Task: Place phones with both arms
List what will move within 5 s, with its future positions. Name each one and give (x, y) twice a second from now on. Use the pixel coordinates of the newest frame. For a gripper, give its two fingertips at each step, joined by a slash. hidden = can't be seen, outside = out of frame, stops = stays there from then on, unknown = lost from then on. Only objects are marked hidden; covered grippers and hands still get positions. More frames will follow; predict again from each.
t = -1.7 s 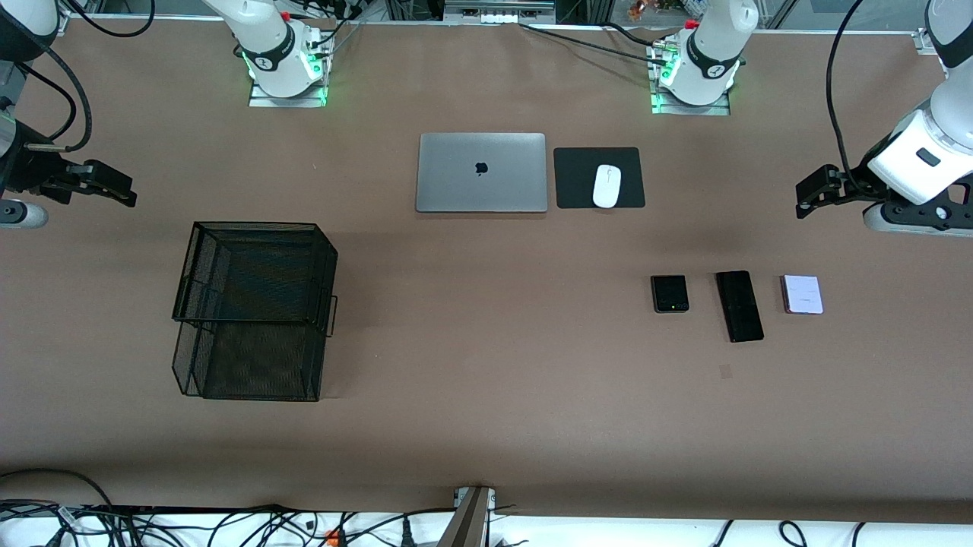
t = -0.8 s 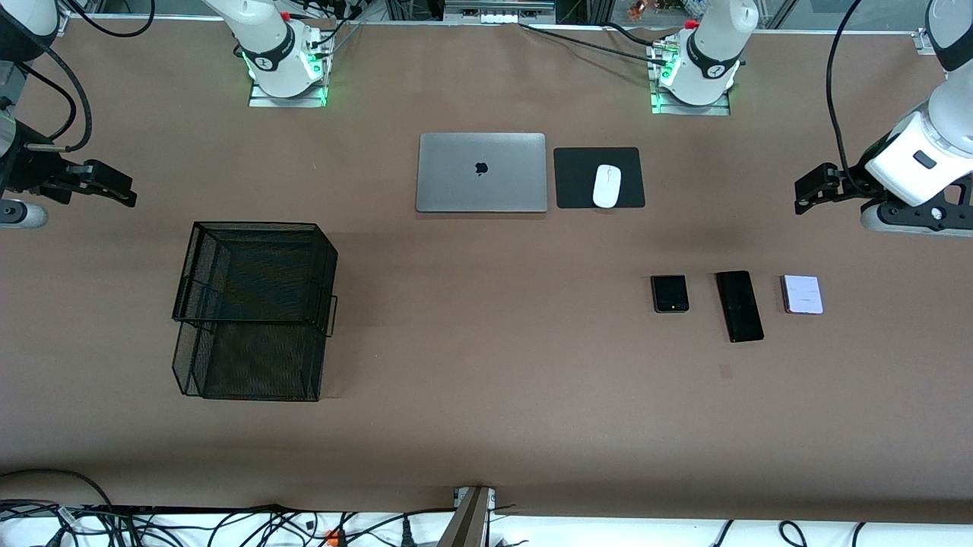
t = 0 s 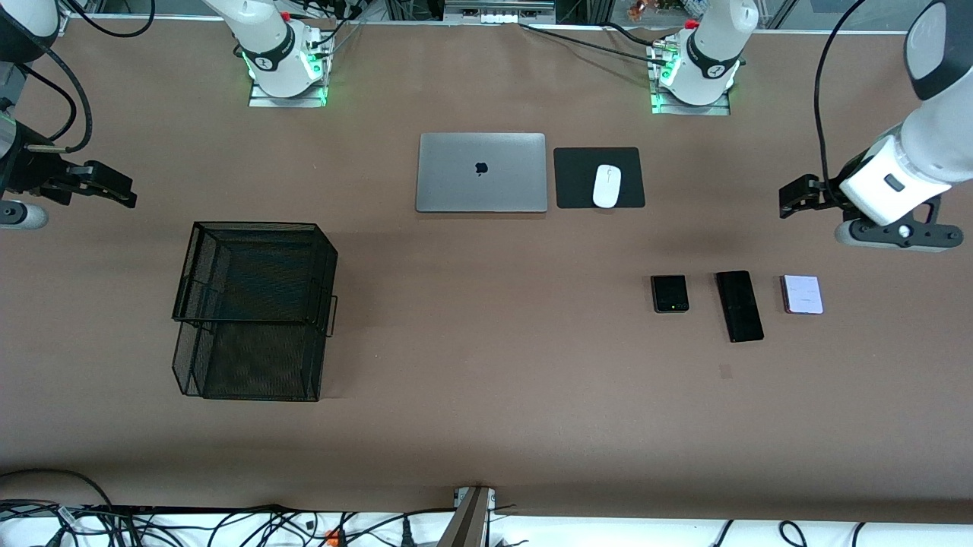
small black folded phone: (669, 293) (669, 293) (669, 293) (669, 293) (669, 293) (645, 299) hidden hidden (464, 289) stops
robot's left gripper: (783, 212)/(841, 217) (731, 258)/(781, 263) (666, 301)/(709, 305) (652, 299)/(691, 302) (652, 294)/(684, 297) (648, 300)/(682, 303) (561, 301)/(597, 306) (451, 285)/(484, 287) (443, 287)/(480, 290) (482, 298)/(523, 297) (616, 300)/(665, 294)
robot's right gripper: (72, 200)/(131, 203) (72, 200)/(131, 203) (72, 201)/(131, 204) (73, 201)/(132, 204) (73, 201)/(132, 204) (73, 201)/(132, 204) (73, 202)/(132, 205) (73, 203)/(132, 206) (76, 205)/(135, 207) (98, 221)/(156, 221) (226, 257)/(280, 257)

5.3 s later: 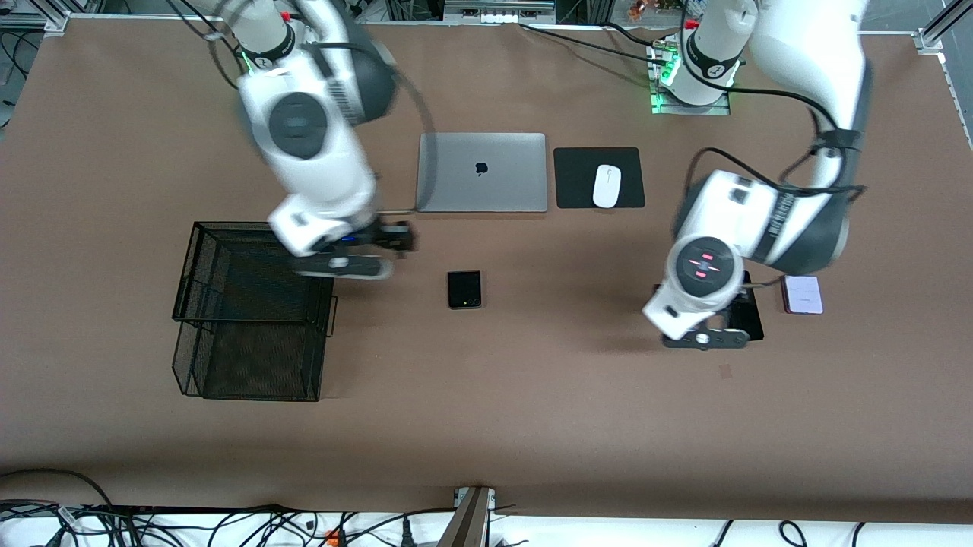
small black folded phone: (464, 289) (464, 289) (464, 289) (464, 289) (464, 289) hidden hidden (210, 281) (213, 286) stops
long black smartphone: (739, 305) (739, 305) (739, 305) (739, 305) (739, 307) (737, 311) (733, 312) (698, 304) (594, 293) (499, 293) (474, 284)
robot's left gripper: (674, 298)/(724, 297) (720, 290)/(769, 294) (738, 302)/(784, 305) (719, 297)/(759, 301) (716, 298)/(753, 300) (717, 303)/(749, 306) (723, 300)/(758, 305) (682, 291)/(720, 296) (572, 281)/(608, 284) (478, 280)/(511, 279) (454, 281)/(492, 277)
robot's right gripper: (349, 250)/(400, 255) (443, 247)/(488, 251) (444, 276)/(484, 278) (447, 282)/(484, 283) (447, 282)/(480, 283) (387, 259)/(428, 262) (216, 272)/(260, 271) (195, 275)/(232, 274) (194, 277)/(234, 278) (171, 277)/(219, 276) (155, 266)/(206, 265)

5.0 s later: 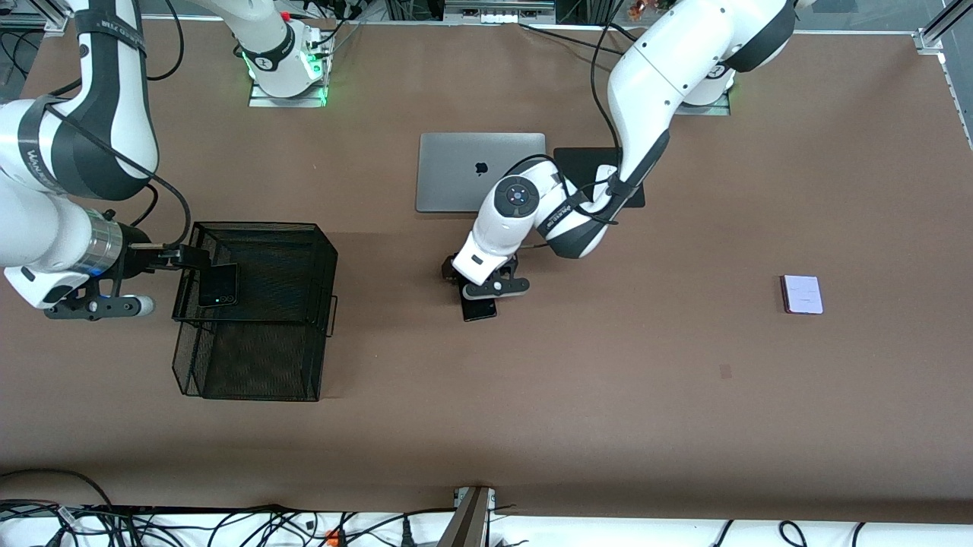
long black smartphone: (474, 284) (474, 284) (474, 284) (474, 284) (474, 284) (474, 283) (474, 282) (468, 281) (372, 282) (276, 282) (248, 279)
lavender folded phone: (801, 295) (801, 295) hidden (801, 295) (801, 295) (800, 297) (798, 301) (791, 304) (704, 297) (618, 291) hidden
robot's left gripper: (454, 280)/(492, 276) (541, 297)/(584, 289) (684, 303)/(734, 302) (776, 310)/(823, 313) (783, 299)/(825, 303) (780, 287)/(820, 291) (779, 288)/(818, 292) (777, 298)/(812, 302) (762, 294)/(802, 303) (627, 280)/(665, 292) (506, 276)/(541, 284)
robot's right gripper: (155, 267)/(206, 265) (196, 259)/(247, 260) (333, 235)/(383, 240) (439, 234)/(485, 236) (452, 265)/(493, 262) (454, 279)/(492, 274) (459, 283)/(491, 279) (452, 272)/(487, 269) (352, 259)/(395, 259) (221, 274)/(264, 273) (246, 259)/(283, 258)

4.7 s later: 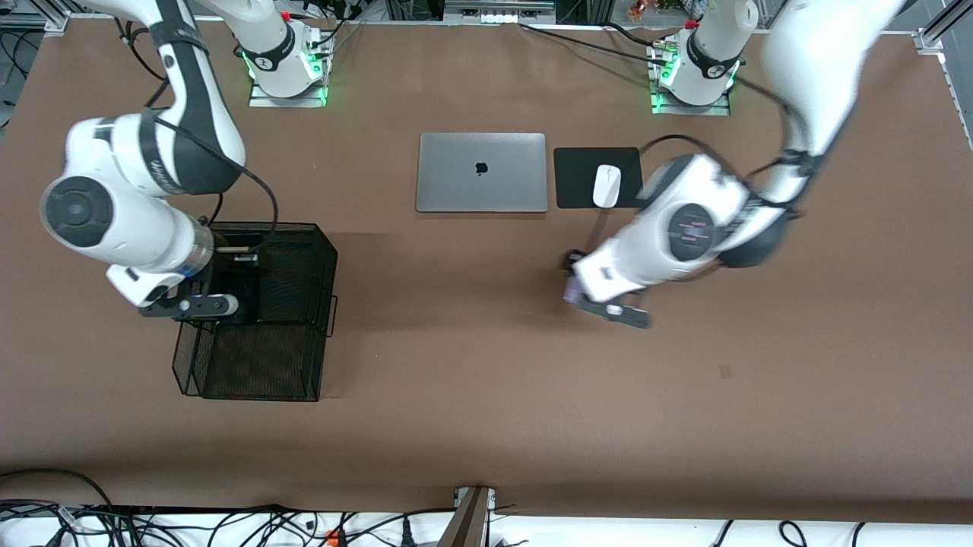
long black smartphone: (239, 283) (254, 277) (269, 272) stops
lavender folded phone: (584, 289) hidden hidden (490, 283) (490, 283) (490, 283) (490, 283) (490, 283) (490, 283) (489, 283) (443, 293)
robot's left gripper: (566, 272)/(603, 284) (487, 278)/(521, 284) (473, 282)/(512, 286) (537, 298)/(582, 299) (668, 274)/(724, 279) (781, 236)/(841, 247) (836, 207)/(897, 212) (810, 204)/(873, 216) stops
robot's right gripper: (224, 271)/(264, 270) (250, 257)/(286, 256) (243, 267)/(288, 265) (214, 263)/(265, 263) (305, 250)/(354, 257) (417, 244)/(463, 259) (461, 266)/(501, 282) (472, 276)/(509, 290) (469, 284)/(507, 294) (472, 287)/(508, 296) (473, 277)/(508, 287)

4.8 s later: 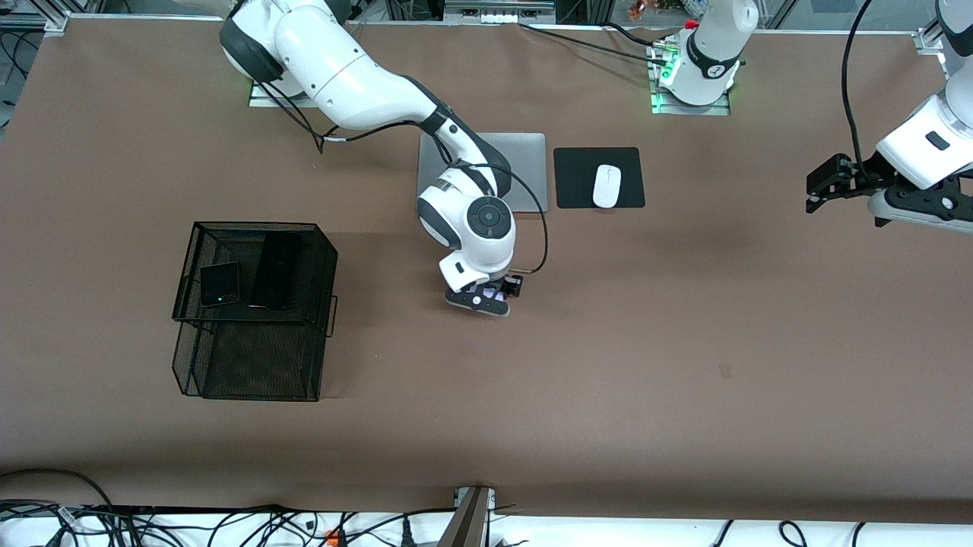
lavender folded phone: (488, 284) (391, 304) (295, 324) (198, 344) (237, 364) (248, 366) stops
robot's right gripper: (470, 286)/(503, 295) (452, 267)/(490, 277) (298, 296)/(345, 296) (174, 355)/(221, 349) (224, 379)/(263, 376) (227, 373)/(270, 372) (170, 329)/(221, 327) (81, 252)/(139, 254) (60, 207)/(120, 212) stops

